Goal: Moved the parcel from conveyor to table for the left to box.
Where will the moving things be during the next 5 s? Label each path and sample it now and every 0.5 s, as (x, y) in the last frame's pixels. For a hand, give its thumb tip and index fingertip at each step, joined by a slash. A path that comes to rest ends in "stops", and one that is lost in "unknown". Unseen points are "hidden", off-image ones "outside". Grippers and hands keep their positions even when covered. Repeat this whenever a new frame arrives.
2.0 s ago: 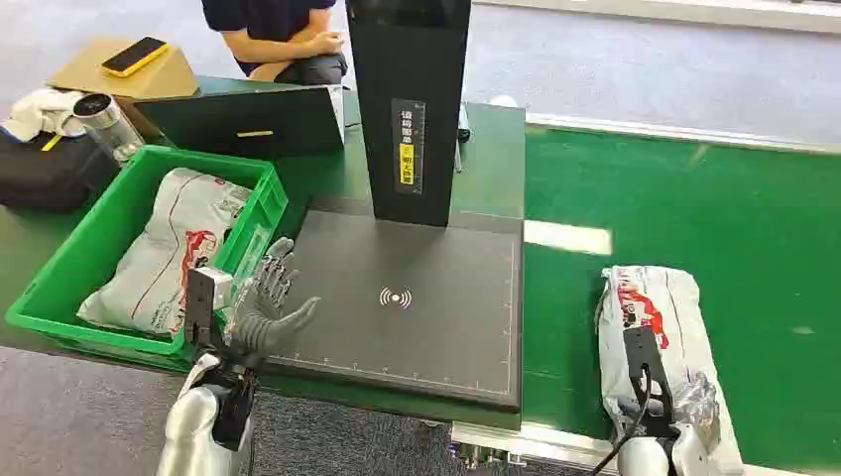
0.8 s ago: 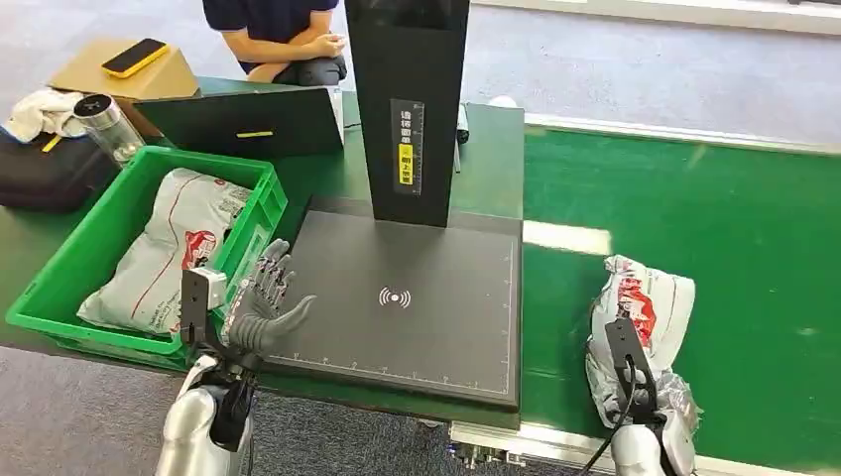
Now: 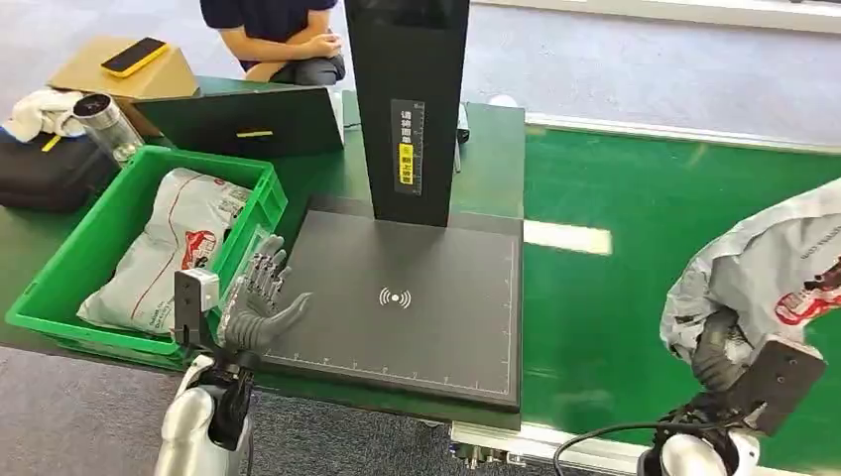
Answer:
white parcel with red print: (769, 274) (592, 184) (489, 209) (413, 276) (407, 283) (426, 270) (443, 259) (442, 267) stops
left robot hand: (311, 293)/(279, 235) (318, 287)/(288, 226) (324, 287)/(298, 224) (331, 290)/(308, 226) (319, 285)/(293, 224) (301, 278)/(269, 220) (284, 272)/(246, 217) (271, 267)/(226, 216) (291, 276)/(241, 214) (373, 272)/(354, 219) (473, 261)/(499, 228)
right robot hand: (723, 312)/(761, 309) (593, 269)/(629, 236) (515, 290)/(536, 249) (455, 333)/(456, 293) (451, 332)/(447, 291) (467, 316)/(464, 271) (477, 305)/(475, 254) (448, 331)/(452, 257) (452, 325)/(493, 231) (514, 310)/(584, 222) (593, 296)/(684, 225)

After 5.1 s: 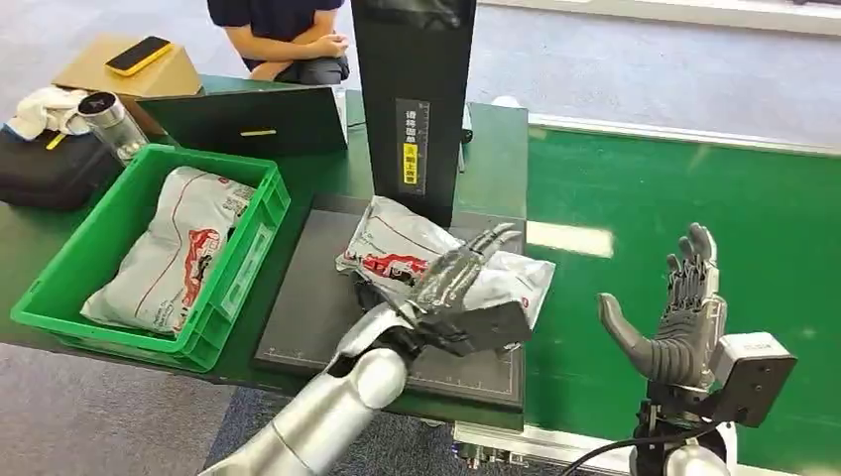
white parcel with red print: (442, 270) (433, 277) (416, 292) (408, 298) (371, 262) (260, 188) (116, 151) (60, 145) (57, 156) (95, 224) (106, 237)
left robot hand: (486, 259)/(518, 229) (482, 304)/(516, 279) (473, 314)/(500, 289) (468, 308)/(488, 286) (416, 258)/(421, 231) (264, 172)/(249, 144) (91, 120)/(56, 95) (57, 124)/(27, 99) (70, 132)/(41, 110) (108, 156)/(75, 130) (127, 173)/(88, 139)
right robot hand: (603, 295)/(698, 225) (603, 297)/(699, 228) (601, 296)/(696, 230) (601, 297)/(694, 232) (609, 298)/(703, 237) (628, 307)/(726, 253) (636, 318)/(735, 267) (635, 318)/(735, 265) (635, 318)/(736, 264) (632, 318)/(732, 265) (626, 316)/(724, 263)

